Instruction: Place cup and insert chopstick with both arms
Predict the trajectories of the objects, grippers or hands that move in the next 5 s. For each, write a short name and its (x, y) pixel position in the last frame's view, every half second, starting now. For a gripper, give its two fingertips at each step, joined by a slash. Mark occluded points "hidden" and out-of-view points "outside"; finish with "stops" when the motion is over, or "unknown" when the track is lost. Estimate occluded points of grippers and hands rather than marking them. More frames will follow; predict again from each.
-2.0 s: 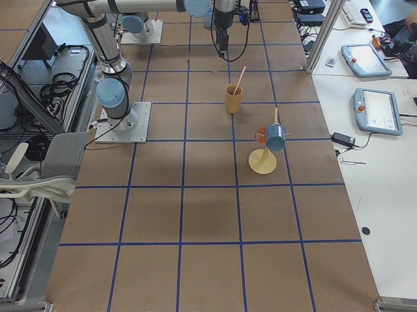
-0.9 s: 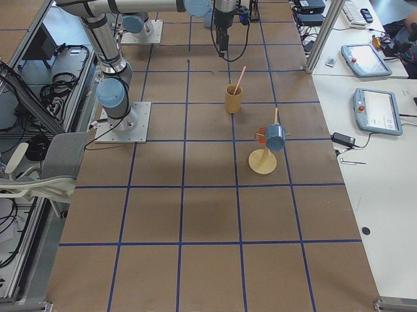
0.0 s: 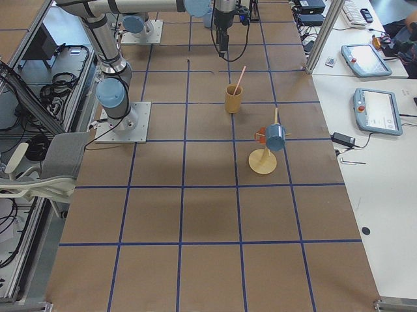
light blue cup: (208, 19) (208, 19) (208, 19) (208, 19) (208, 19) hidden hidden hidden (224, 58) (226, 59) (229, 61)
right gripper: (220, 57)/(223, 56) (220, 57)/(223, 56) (221, 57)/(223, 56) (222, 57)/(225, 56) (226, 59)/(229, 58) (234, 63)/(236, 61) (241, 67)/(244, 65) (244, 73)/(247, 70) (243, 72)/(245, 70) (243, 69)/(246, 68) (245, 66)/(247, 65)

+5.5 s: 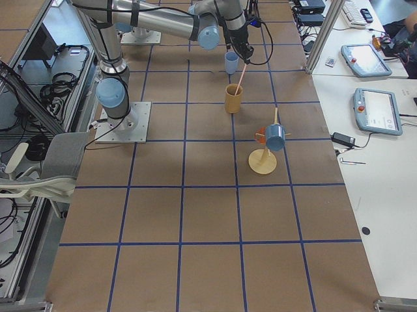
pink chopstick: (240, 82) (243, 74) (244, 64) (240, 48) (237, 36) (237, 39) (238, 41) (239, 45) (239, 49) (239, 54) (239, 55)
right gripper: (246, 63)/(249, 62) (249, 55)/(251, 54) (249, 45)/(251, 44) (244, 30)/(247, 29) (241, 19)/(243, 18) (242, 20)/(244, 19) (243, 22)/(246, 20) (244, 24)/(246, 22) (243, 26)/(246, 24) (243, 28)/(246, 26) (235, 36)/(237, 34)

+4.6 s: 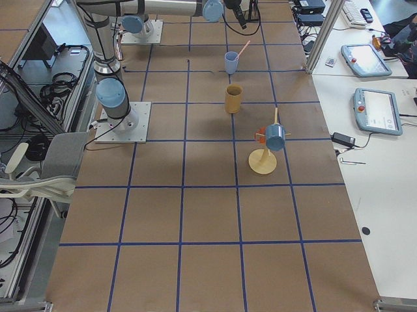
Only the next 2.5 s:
right gripper: (243, 29)/(246, 27) (232, 38)/(235, 36) (221, 47)/(224, 46) (217, 52)/(219, 50) (215, 54)/(218, 53) (215, 55)/(218, 54)

